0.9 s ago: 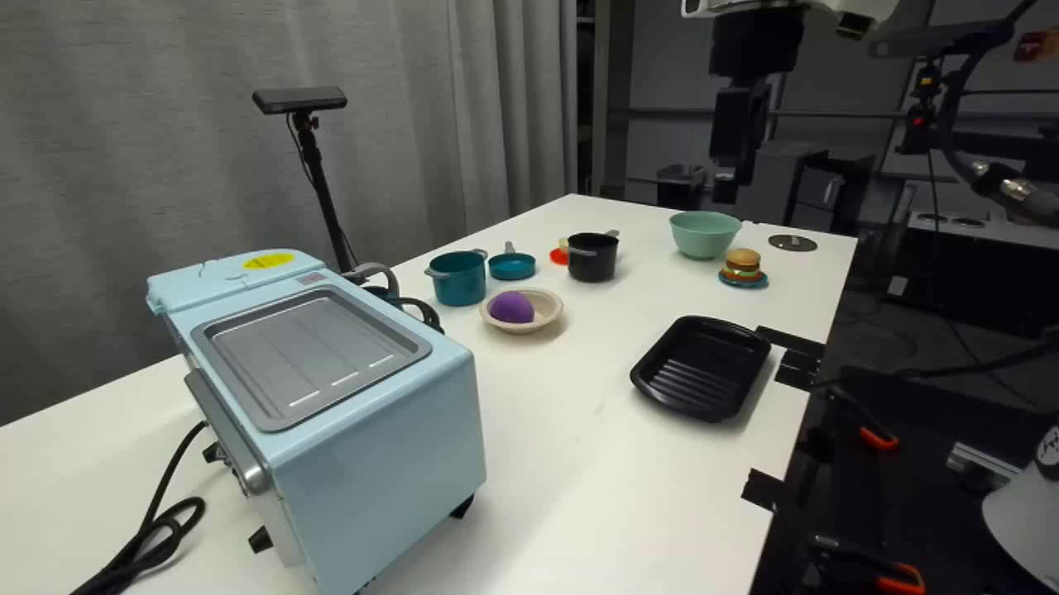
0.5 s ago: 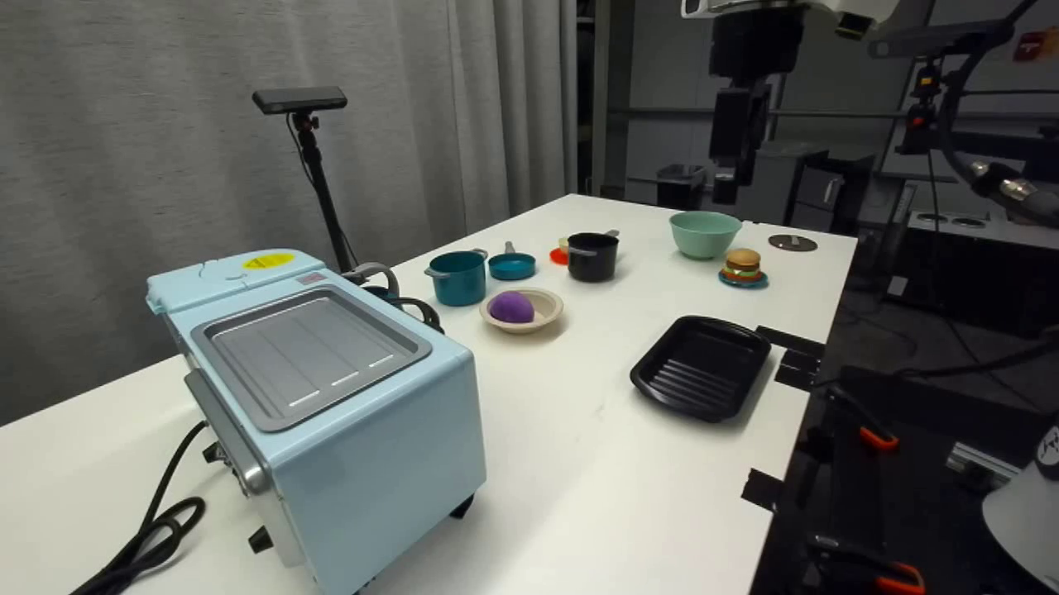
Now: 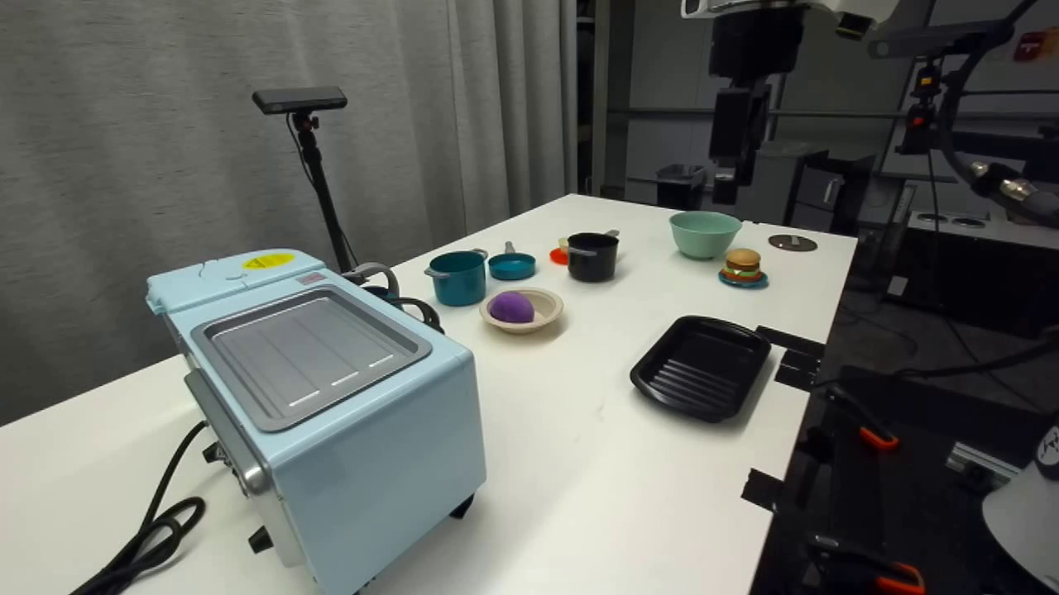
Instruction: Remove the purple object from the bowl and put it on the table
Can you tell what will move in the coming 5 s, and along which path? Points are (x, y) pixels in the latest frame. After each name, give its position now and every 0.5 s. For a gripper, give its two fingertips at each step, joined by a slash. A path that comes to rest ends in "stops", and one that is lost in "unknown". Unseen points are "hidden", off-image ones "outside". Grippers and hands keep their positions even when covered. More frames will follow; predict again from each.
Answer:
purple plush toy: (511, 307) (511, 307) (511, 307) (511, 307) (511, 307) (511, 307) (511, 307) (511, 307) (508, 297) (504, 288) (504, 253)
gripper: (740, 183)/(724, 201) (740, 183)/(724, 201) (740, 183)/(724, 201) (711, 189)/(690, 207) (635, 208)/(603, 225) (575, 238)/(537, 253) (537, 294)/(496, 312) (531, 295)/(490, 312) (534, 295)/(500, 308) (519, 294)/(505, 299) (501, 241)/(492, 244)

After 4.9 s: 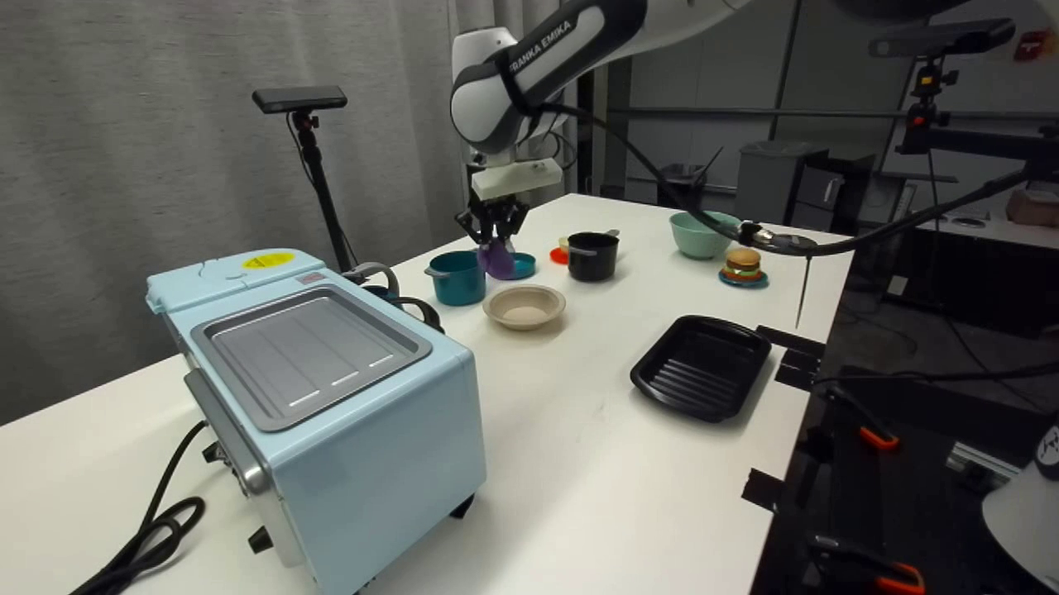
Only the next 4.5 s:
purple plush toy: (496, 259) (526, 236) (575, 268) (609, 319) (616, 334) stops
gripper: (502, 257)/(493, 260) (523, 221)/(514, 223) (583, 259)/(575, 263) (617, 323)/(609, 328) (622, 326)/(609, 335) (627, 307)/(592, 329) (626, 276)/(586, 297) (636, 272)/(595, 292) stops

